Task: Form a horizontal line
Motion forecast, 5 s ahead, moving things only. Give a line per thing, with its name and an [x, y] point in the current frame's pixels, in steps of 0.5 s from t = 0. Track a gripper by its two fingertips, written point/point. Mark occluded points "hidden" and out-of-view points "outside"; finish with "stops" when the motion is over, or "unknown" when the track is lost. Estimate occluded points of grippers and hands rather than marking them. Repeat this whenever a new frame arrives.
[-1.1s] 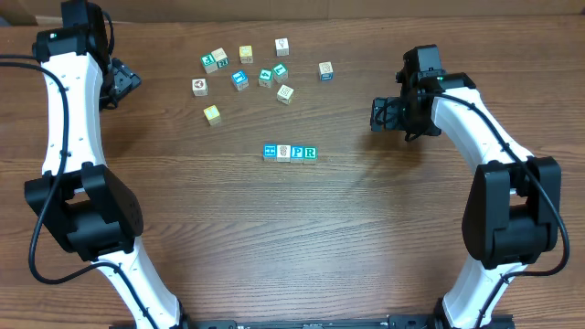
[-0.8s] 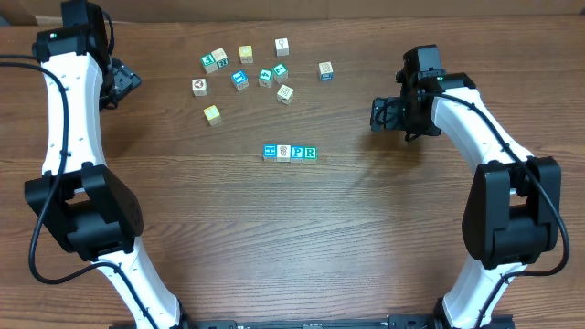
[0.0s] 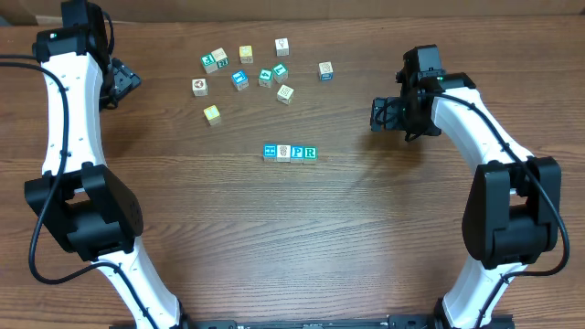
robot's right gripper: [374, 123]/[414, 126] [374, 123]/[414, 126] [374, 122]/[414, 125] [384, 79]/[434, 78] [387, 144]/[433, 141] [388, 163]/[432, 159] [388, 163]/[431, 160] [390, 191]/[429, 190] [397, 191]/[443, 181] stops

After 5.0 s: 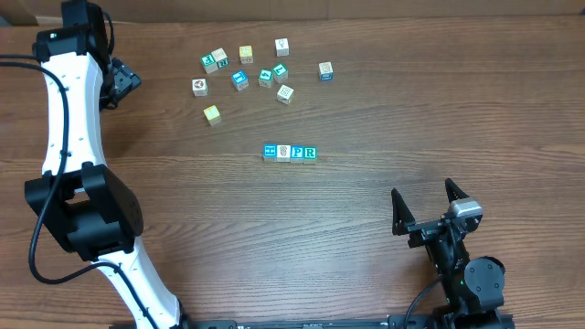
robot's left gripper: [90, 122]/[125, 92] [91, 125]/[125, 95] [93, 132]/[127, 97] [160, 163]/[193, 138] [160, 165]/[197, 148] [165, 184]/[204, 174] [165, 200]/[206, 192] [162, 206]/[205, 200] [163, 195]/[210, 195] [159, 192]/[207, 193] [159, 192]/[207, 193]

